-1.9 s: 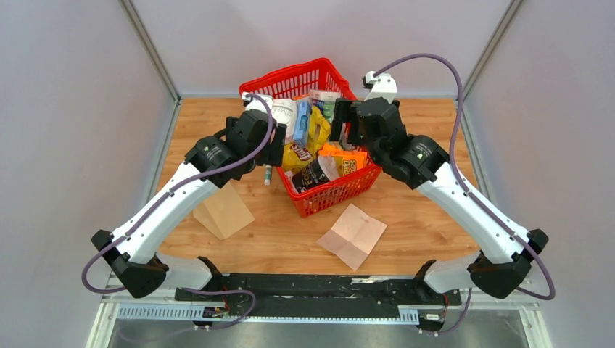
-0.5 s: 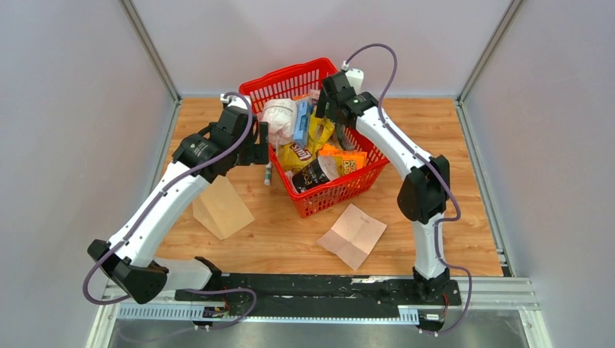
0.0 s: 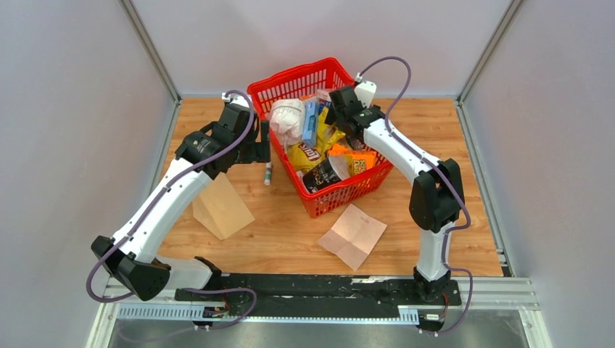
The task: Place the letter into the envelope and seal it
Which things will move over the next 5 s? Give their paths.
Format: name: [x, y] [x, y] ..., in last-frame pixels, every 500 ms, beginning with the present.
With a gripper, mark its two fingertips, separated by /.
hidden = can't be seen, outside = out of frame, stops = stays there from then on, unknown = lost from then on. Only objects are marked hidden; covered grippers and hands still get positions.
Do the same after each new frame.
red basket of groceries: [320, 137] [366, 130] [396, 127] [421, 128] [441, 129] [444, 129] [444, 129] [445, 129] [450, 129] stops
robot's left gripper: [234, 152]/[264, 152] [235, 153]/[265, 152] [236, 153]/[266, 153] [236, 155]/[266, 155] [236, 155]/[266, 155] [237, 156]/[266, 156] [239, 161]/[268, 161] [240, 160]/[269, 160] [239, 160]/[268, 160] [242, 164]/[270, 164] [235, 178]/[262, 174]
robot's right gripper: [339, 118]/[364, 128] [382, 115]/[405, 130] [417, 116]/[439, 133] [442, 118]/[465, 135] [463, 108]/[487, 125] [469, 96]/[494, 113] [409, 90]/[439, 104] [342, 145]/[371, 149] [357, 155]/[386, 161] [365, 158]/[394, 164] [332, 163]/[362, 164]

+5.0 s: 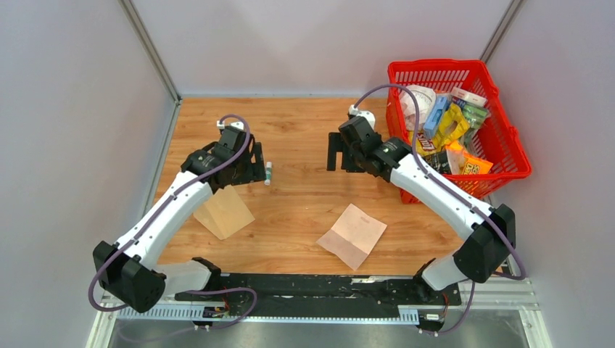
cream paper letter: [353, 237] [353, 237] [353, 237] [351, 238] [313, 217] [304, 213] [304, 214] [302, 217] [301, 217] [296, 222] [293, 230]
robot's left gripper: [236, 179]/[262, 175] [290, 223]/[312, 222] [314, 240]/[330, 237] [322, 233]/[322, 233] [286, 208]/[286, 208] [263, 202]/[277, 202] [283, 209]/[284, 209] [278, 232]/[278, 232] stops
robot's right gripper: [332, 163]/[362, 164] [349, 157]/[381, 159] [361, 151]/[393, 154] [360, 151]/[392, 155] [336, 176]/[365, 174] [327, 187]/[353, 184] [326, 190]/[353, 186] [322, 186]/[348, 183] [326, 181]/[352, 179] [314, 198]/[338, 194] [302, 219]/[326, 212]

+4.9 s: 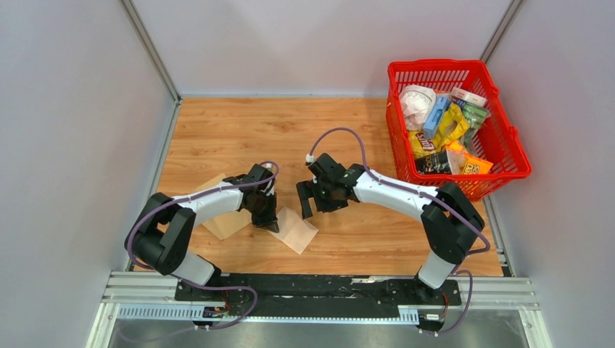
cream paper letter: [293, 230] [293, 228] [292, 228] [293, 228] [295, 228] [295, 229] [295, 229] [296, 229] [301, 233] [304, 236] [305, 237]
robot's left gripper: [278, 230]/[278, 230] [276, 226]/[276, 226] [265, 207]/[266, 207] [270, 222]/[270, 222] [274, 221]/[274, 221] [275, 218]/[278, 218] [277, 222]/[291, 225] [276, 216]/[293, 221] [284, 218]/[300, 224] stops
robot's right gripper: [304, 217]/[327, 210] [306, 228]/[330, 220] [309, 226]/[333, 217] [312, 225]/[336, 216] [318, 225]/[342, 218] [325, 236]/[342, 231] [323, 236]/[341, 232] [327, 234]/[341, 231] [321, 231]/[334, 230] [311, 225]/[325, 224] [331, 237]/[347, 238]

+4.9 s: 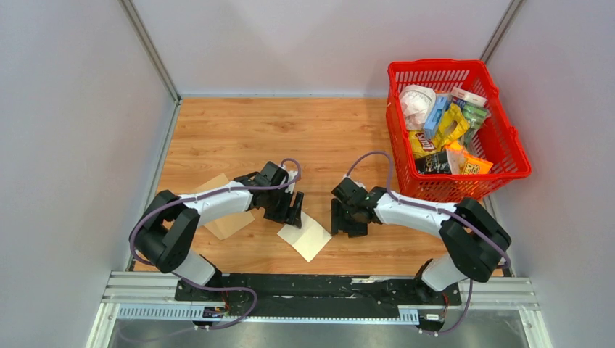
cream paper letter: [305, 237] [305, 237] [295, 235] [292, 233] [292, 233] [292, 233] [293, 230] [289, 228] [293, 203] [301, 182] [305, 179]
robot's left gripper: [285, 222]/[301, 226] [284, 225]/[301, 228] [288, 228]/[304, 232] [271, 213]/[290, 217] [273, 219]/[291, 225] [275, 221]/[293, 227] [284, 224]/[301, 230] [290, 230]/[294, 232] [295, 211]/[295, 211] [312, 183]/[312, 183] [314, 178]/[314, 178]
robot's right gripper: [331, 234]/[348, 236] [328, 246]/[335, 247] [318, 239]/[320, 240] [315, 238]/[316, 238] [313, 237]/[315, 237] [312, 236]/[313, 236] [308, 233]/[308, 233] [306, 231]/[306, 231] [321, 208]/[331, 210] [315, 171]/[331, 173] [306, 163]/[314, 165]

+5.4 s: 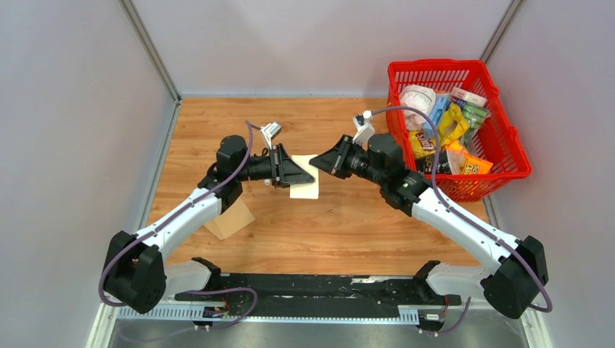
cream paper letter: [305, 177] [307, 173] [307, 165] [307, 163] [308, 164] [314, 166] [332, 173] [334, 182] stops
robot's left gripper: [313, 180]/[314, 179] [307, 182]/[307, 182] [308, 175]/[308, 175] [307, 173]/[307, 173] [308, 172]/[308, 172] [304, 181]/[308, 175] [223, 208]/[236, 196] [187, 230]/[198, 217] [198, 222]/[206, 213] [193, 222]/[202, 212] [198, 217]/[204, 210]
robot's right gripper: [311, 161]/[311, 161] [311, 159]/[315, 160] [305, 163]/[312, 166] [305, 162]/[311, 165] [305, 162]/[308, 165] [313, 166]/[313, 166] [330, 174]/[330, 174] [333, 184]/[333, 184] stops

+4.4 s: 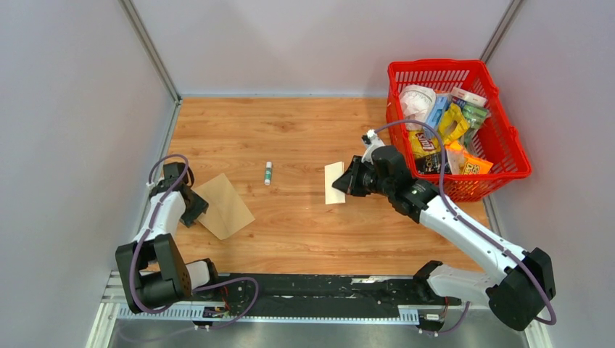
cream paper letter: [334, 183] [334, 185] [327, 186] [294, 188] [267, 187] [256, 184] [247, 187] [244, 196] [244, 200] [246, 208] [247, 212]
tan envelope: [223, 207] [222, 205] [214, 193] [227, 198] [245, 209] [252, 210] [250, 211] stops
robot's left gripper: [194, 223]/[202, 213] [197, 218]/[205, 209] [201, 195]/[201, 195] [213, 190]/[213, 190] [233, 205]/[233, 205] [237, 200]/[237, 200] [239, 199]/[239, 199] [240, 198]/[240, 198] stops
robot's right gripper: [333, 184]/[333, 184] [333, 188]/[333, 188] [330, 188]/[330, 188] [288, 187]/[288, 187] [261, 188]/[261, 188] [254, 185]/[254, 185] [244, 187]/[244, 187] [244, 194]/[244, 194] [245, 197]/[245, 197] [246, 205]/[246, 205] [246, 208]/[251, 206]

